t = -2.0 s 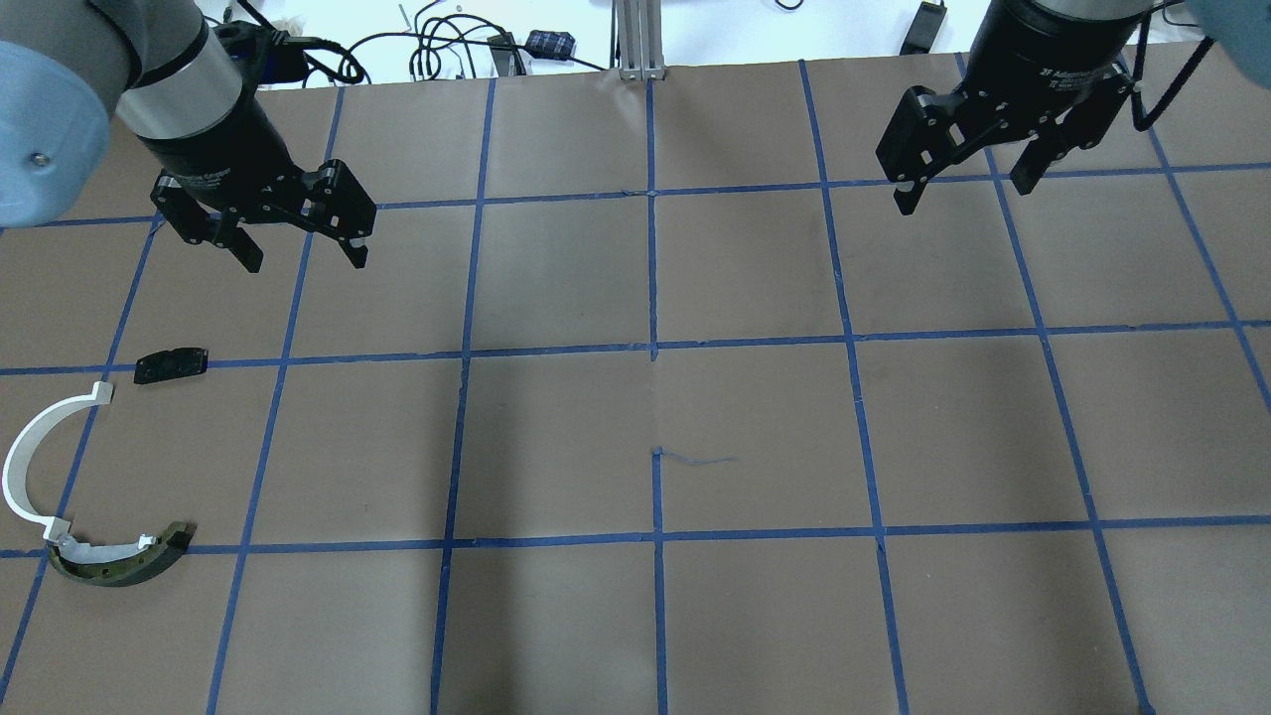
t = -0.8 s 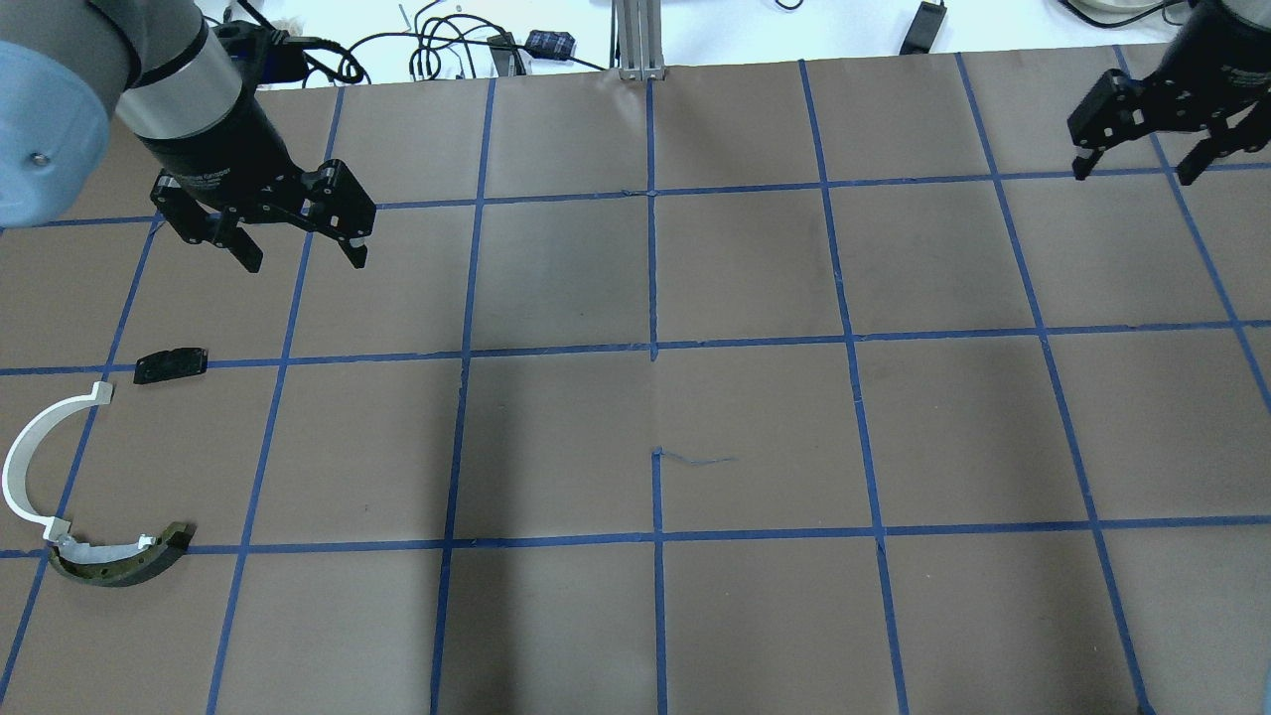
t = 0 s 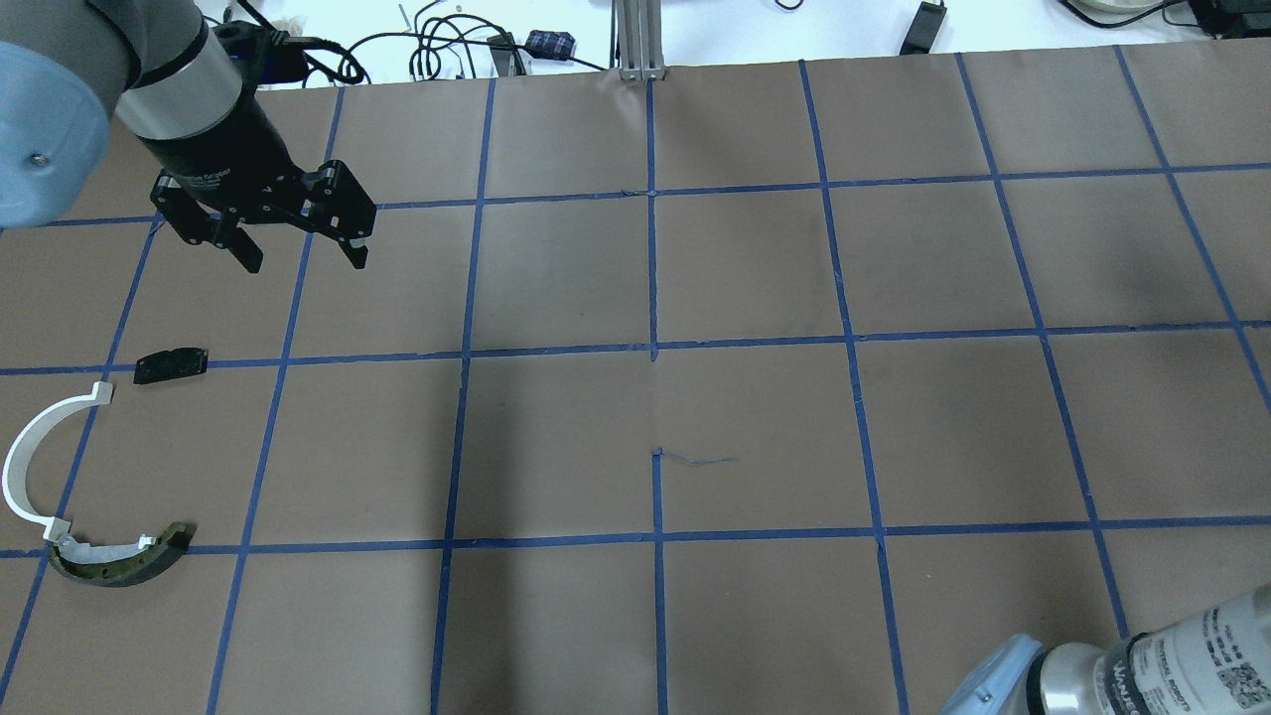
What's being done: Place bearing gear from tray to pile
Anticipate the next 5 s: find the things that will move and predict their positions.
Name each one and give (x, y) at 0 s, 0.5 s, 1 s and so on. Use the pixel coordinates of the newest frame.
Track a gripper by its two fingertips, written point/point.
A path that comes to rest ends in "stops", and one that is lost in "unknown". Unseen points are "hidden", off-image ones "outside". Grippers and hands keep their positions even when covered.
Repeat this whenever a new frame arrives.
small black bearing gear: hidden hidden hidden hidden hidden hidden hidden (987, 248) (790, 309) (629, 367) (608, 383)
robot's right gripper: outside outside outside outside outside outside outside (1112, 245)/(1132, 242) (742, 299)/(761, 298) (614, 380)/(633, 380) (674, 306)/(726, 301)

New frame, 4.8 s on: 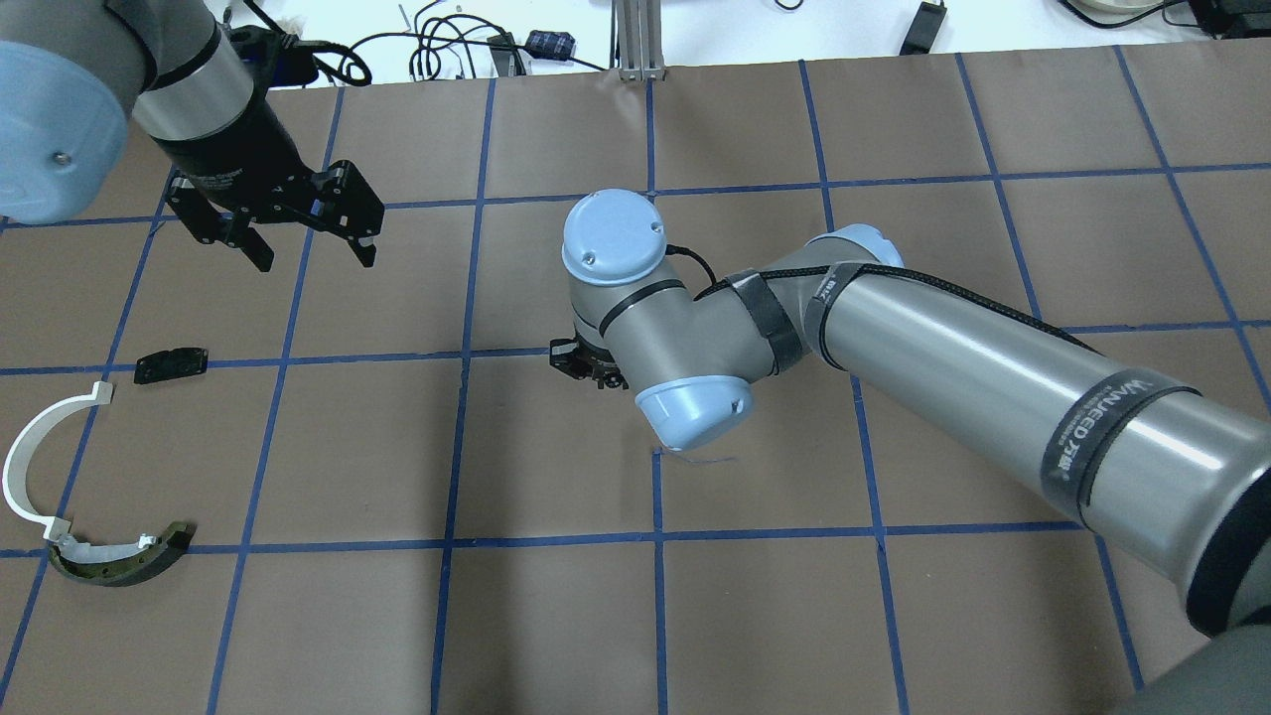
small black bearing gear: (608, 383) (608, 383) (608, 383) (608, 383) (608, 383) (608, 383) (608, 383) (608, 383) (584, 360) (496, 302) (254, 333)
robot's left gripper: (280, 258)/(372, 253) (289, 256)/(380, 252) (434, 290)/(515, 292) (529, 345)/(603, 352) (555, 360)/(624, 368) (566, 371)/(631, 379) (577, 378)/(628, 385) (595, 383)/(614, 386) (578, 359)/(595, 361) (414, 287)/(432, 287) (220, 314)/(238, 314)
robot's right gripper: (616, 363)/(642, 362) (834, 252)/(908, 236) (1177, 289)/(1233, 251) outside outside outside outside outside outside outside outside

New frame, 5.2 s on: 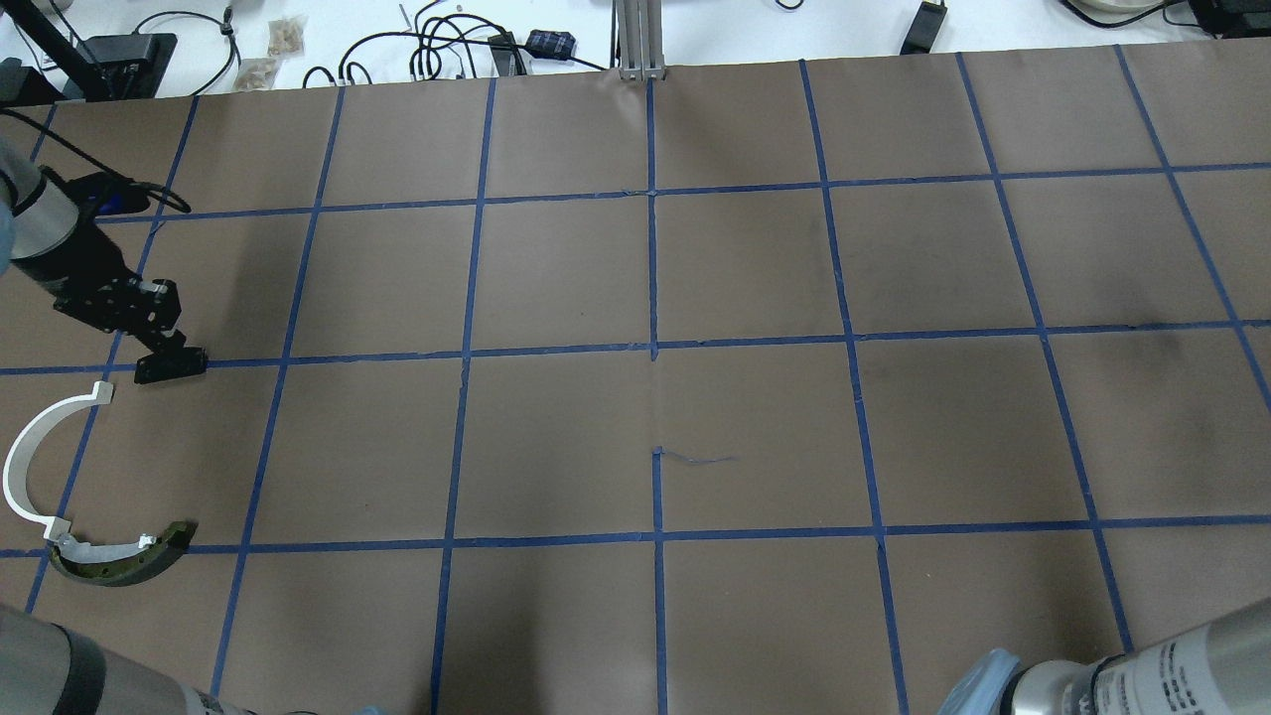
small black bearing gear: (167, 344) (119, 382) (112, 427) (121, 433) (124, 436) (127, 439) (127, 439) (127, 439) hidden hidden hidden
small black bearing gear: hidden (1137, 315) (764, 337) (641, 379) (641, 388) stops
robot's left gripper: (166, 345)/(183, 345) (104, 417)/(120, 415) (110, 432)/(126, 430) (116, 435)/(132, 433) (91, 428)/(147, 422) (158, 355)/(226, 348) (352, 300)/(422, 291) (483, 321)/(554, 318) (566, 349)/(636, 353) (599, 376)/(665, 384) (608, 389)/(666, 397)
robot's right gripper: outside (1024, 315)/(1029, 299) (776, 342)/(790, 331) (651, 380)/(669, 376) (655, 357)/(703, 348) (821, 217)/(907, 205) (892, 217)/(999, 209) (894, 211)/(1001, 202) (873, 227)/(978, 221) (892, 185)/(998, 181) (900, 193)/(1005, 190)

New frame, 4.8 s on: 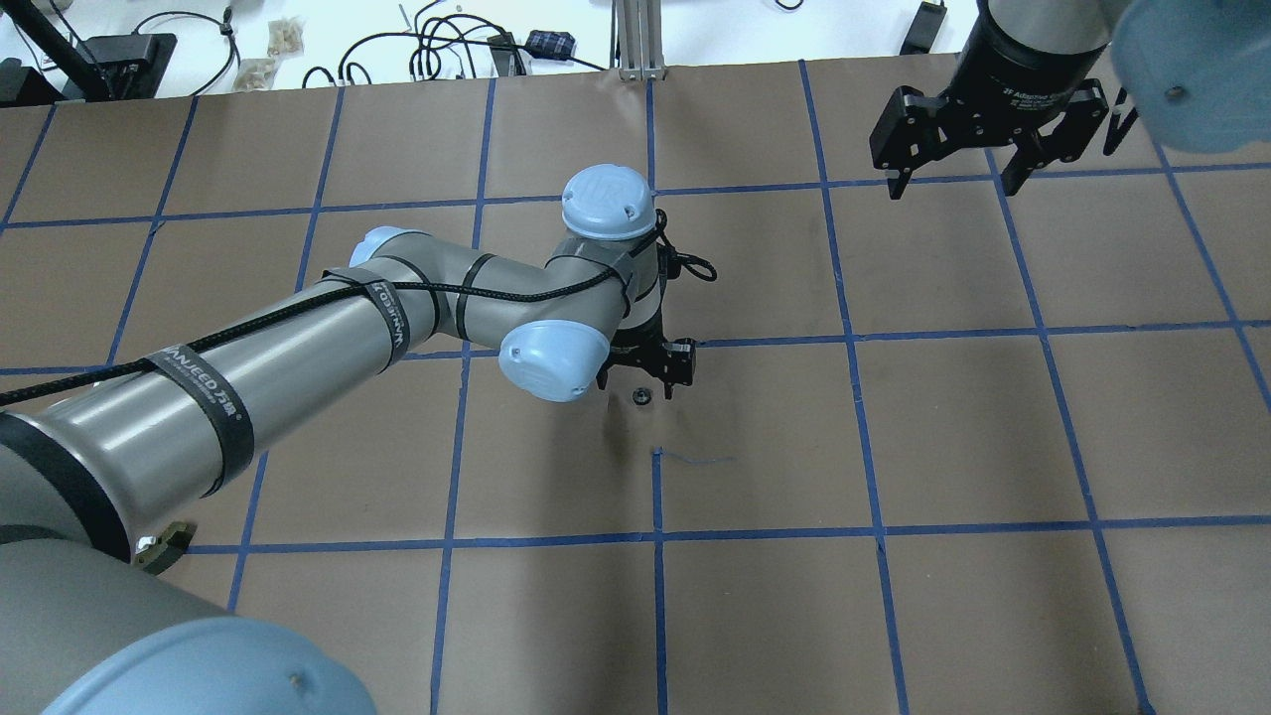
small black bearing gear: (641, 395) (641, 395) (595, 365) (544, 333) (366, 304) (247, 324) (189, 371) (130, 419) (131, 425) (135, 425) (151, 433)
robot's left gripper: (605, 384)/(667, 392) (612, 393)/(664, 400) (629, 399)/(649, 401) (573, 350)/(591, 352) (357, 289)/(376, 289) (180, 329)/(199, 330) (106, 405)/(124, 403) (119, 426)/(137, 424) (127, 430)/(145, 427) (129, 430)/(147, 427) (118, 429)/(154, 425)

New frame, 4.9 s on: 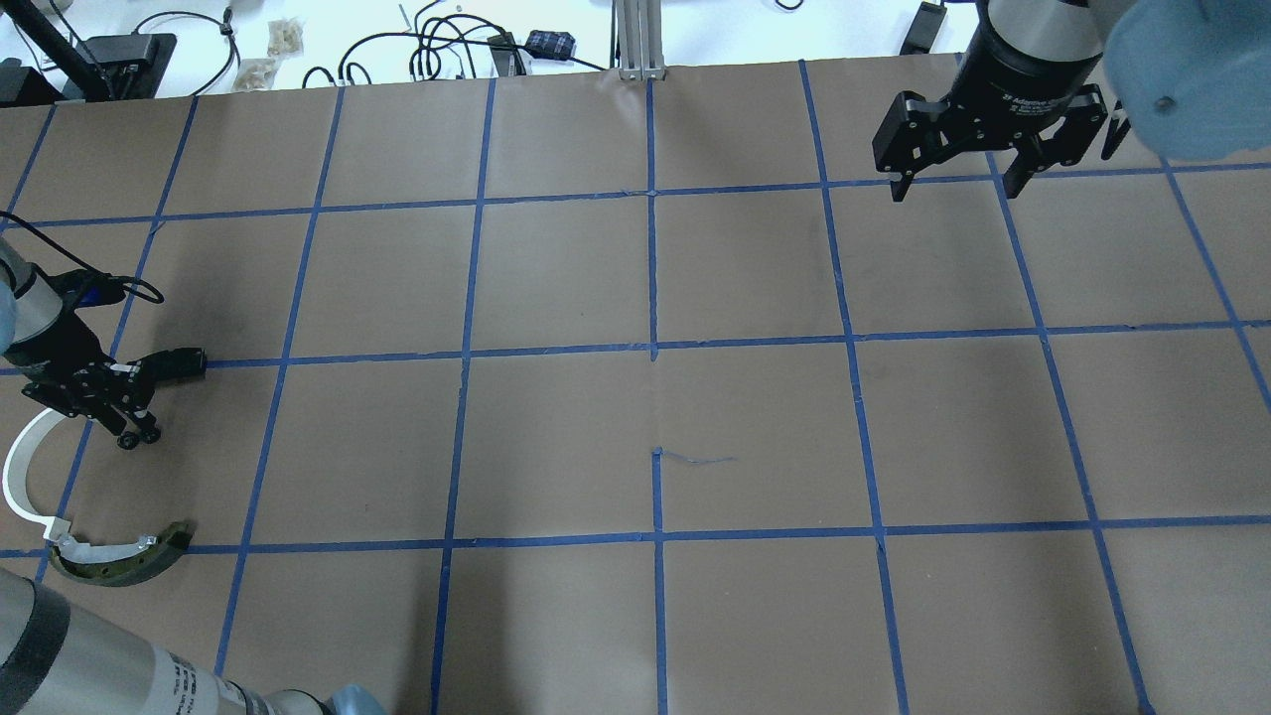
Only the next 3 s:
robot's left gripper: (121, 429)/(152, 426) (108, 402)/(157, 399) (142, 282)/(221, 283) (232, 232)/(323, 233) (273, 252)/(367, 257) (280, 268)/(374, 270) (281, 278)/(373, 280)

